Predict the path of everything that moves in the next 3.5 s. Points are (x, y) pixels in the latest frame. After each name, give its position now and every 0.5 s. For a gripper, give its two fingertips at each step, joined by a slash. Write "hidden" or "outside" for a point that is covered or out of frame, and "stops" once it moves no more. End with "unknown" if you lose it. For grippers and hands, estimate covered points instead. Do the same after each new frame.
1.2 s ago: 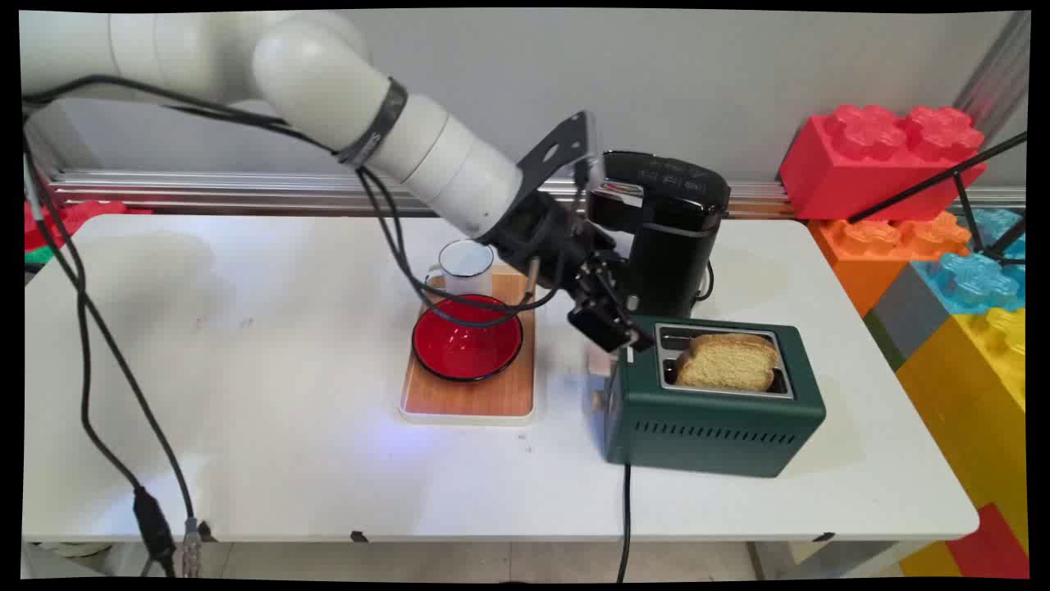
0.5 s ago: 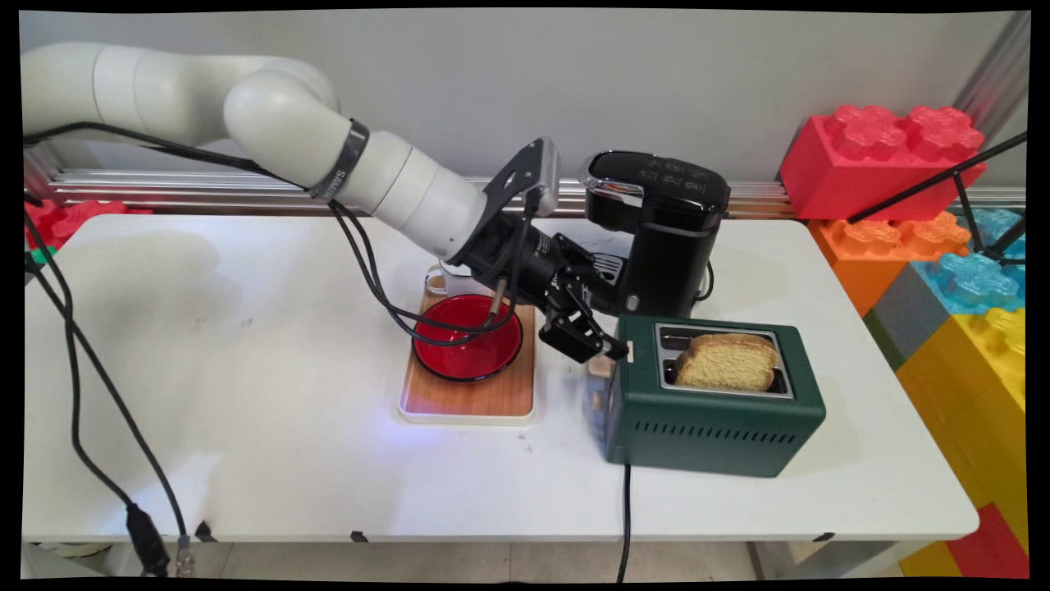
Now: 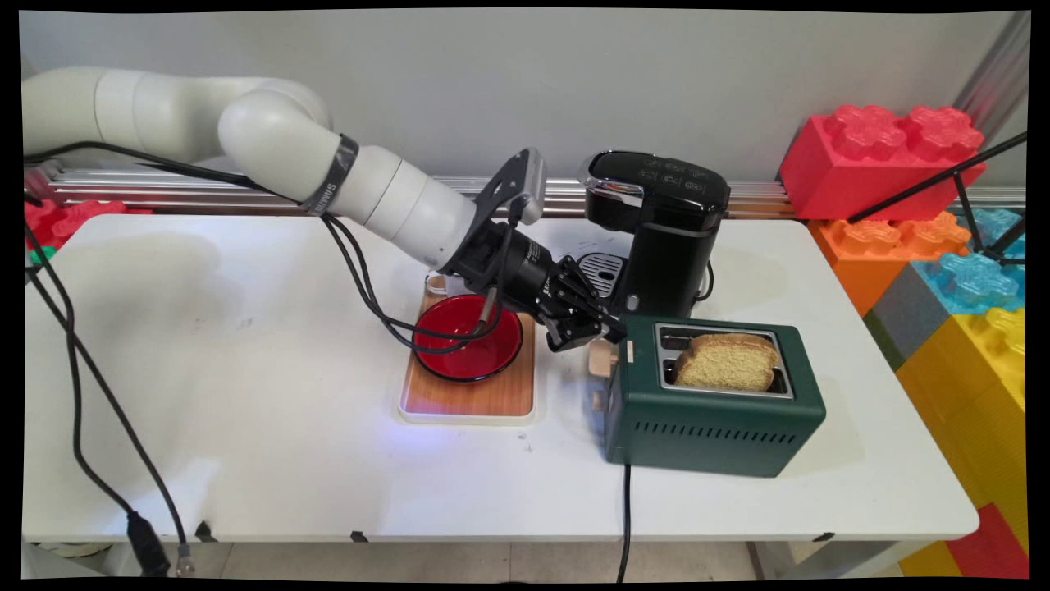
slice of bread: (725, 366) (725, 366) (725, 366) (725, 367) (723, 375) (721, 381) (720, 385) (719, 390)
beige toaster lever: (600, 364) (600, 364) (600, 364) (600, 367) (599, 375) (598, 380) stops
black robot gripper: (620, 338)/(623, 330) (619, 344)/(622, 336) (613, 350)/(617, 342) (608, 355)/(611, 347) (603, 365)/(607, 357) (599, 371)/(603, 363) (595, 376)/(600, 368) (591, 381)/(596, 373)

